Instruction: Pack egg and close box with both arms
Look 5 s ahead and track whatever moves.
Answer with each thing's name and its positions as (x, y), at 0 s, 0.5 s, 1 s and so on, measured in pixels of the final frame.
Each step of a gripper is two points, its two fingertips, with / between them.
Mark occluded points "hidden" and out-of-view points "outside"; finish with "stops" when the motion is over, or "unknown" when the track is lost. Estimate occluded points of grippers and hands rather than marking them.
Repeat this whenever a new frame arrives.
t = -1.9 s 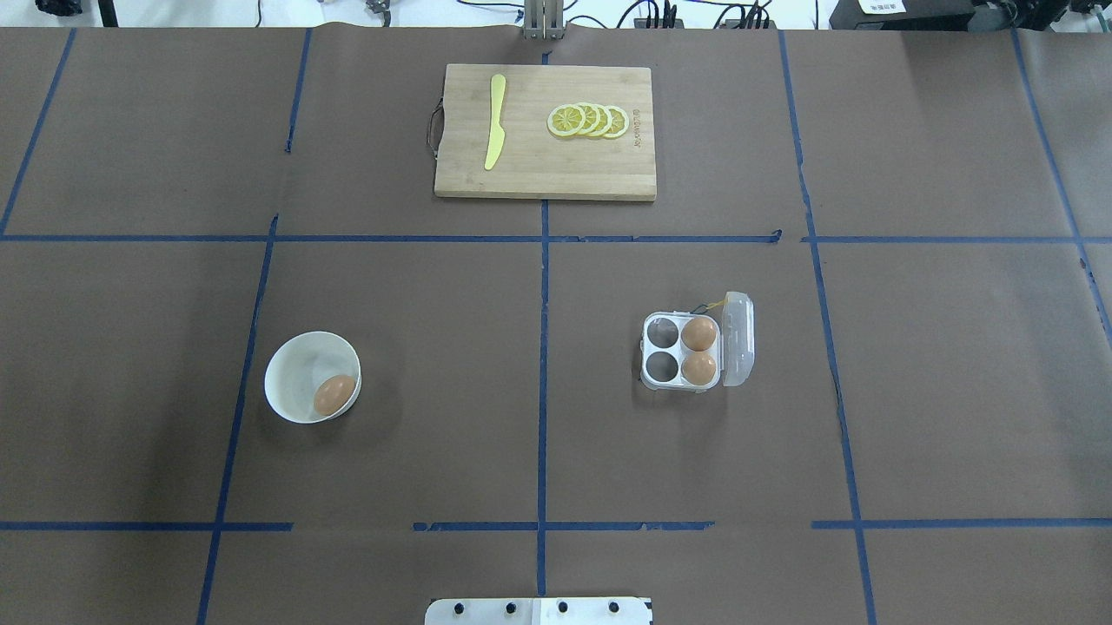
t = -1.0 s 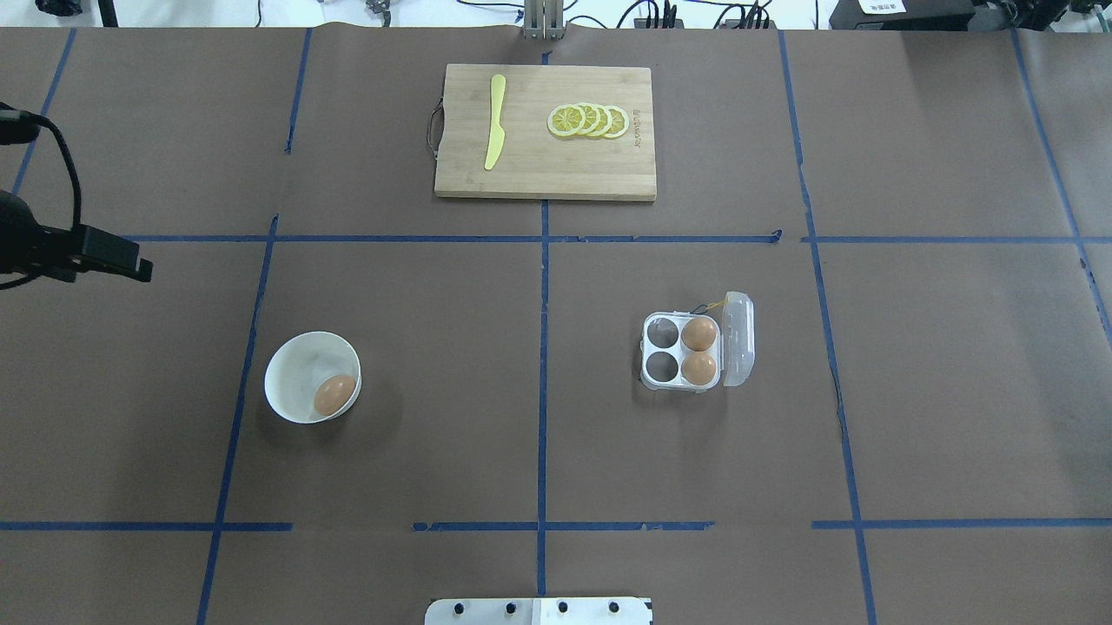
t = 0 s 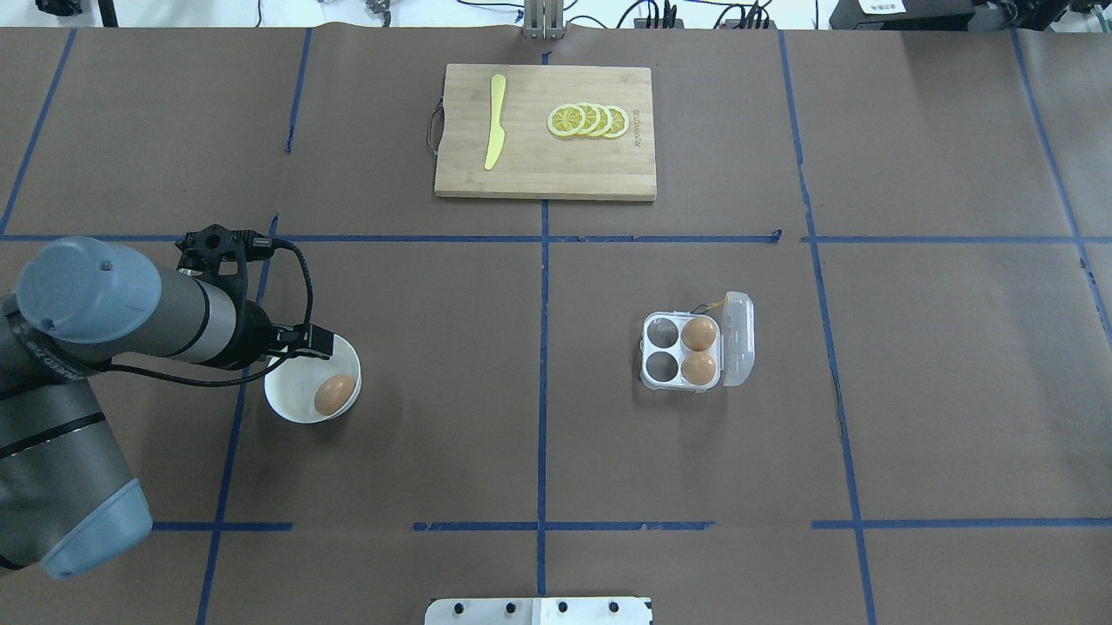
brown egg: (334, 394) (333, 395) (330, 400) (325, 403) (321, 404) (320, 403) (316, 396) (444, 340) (539, 325) (592, 342) (646, 359)
robot's left gripper: (266, 350)/(324, 349) (284, 374)/(339, 375) (293, 382)/(346, 384) (295, 384)/(345, 386) (295, 387)/(343, 389) (303, 388)/(337, 389) (299, 371)/(333, 372) (417, 313)/(452, 307) (588, 335)/(619, 329) (663, 343)/(695, 338) (651, 328)/(703, 318)

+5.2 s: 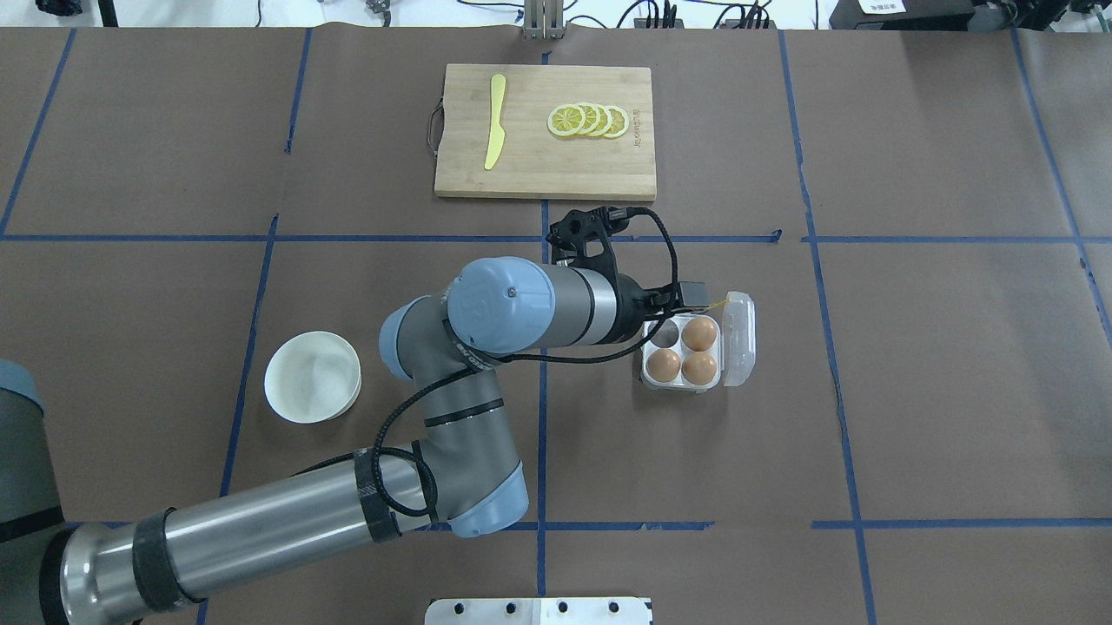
robot's left gripper: (629, 315)/(692, 303) (535, 283)/(600, 275) (385, 205)/(458, 208) (152, 106)/(230, 127) outside/(54, 74) outside/(22, 70) outside outside outside outside outside
robot's right gripper: outside outside (1056, 230)/outside (893, 295)/(906, 297) (770, 339)/(770, 339) (638, 335)/(638, 335) (586, 303)/(608, 307) (711, 234)/(788, 246) (919, 213)/(999, 209) outside outside

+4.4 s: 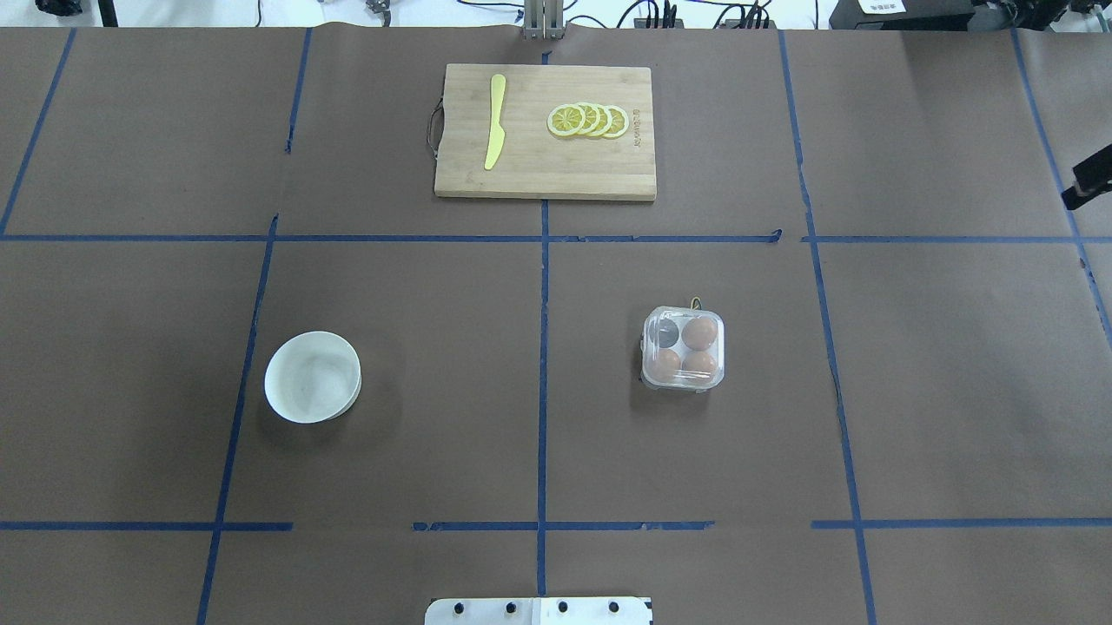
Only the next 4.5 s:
robot's right gripper: (1065, 205)/outside outside outside outside stops

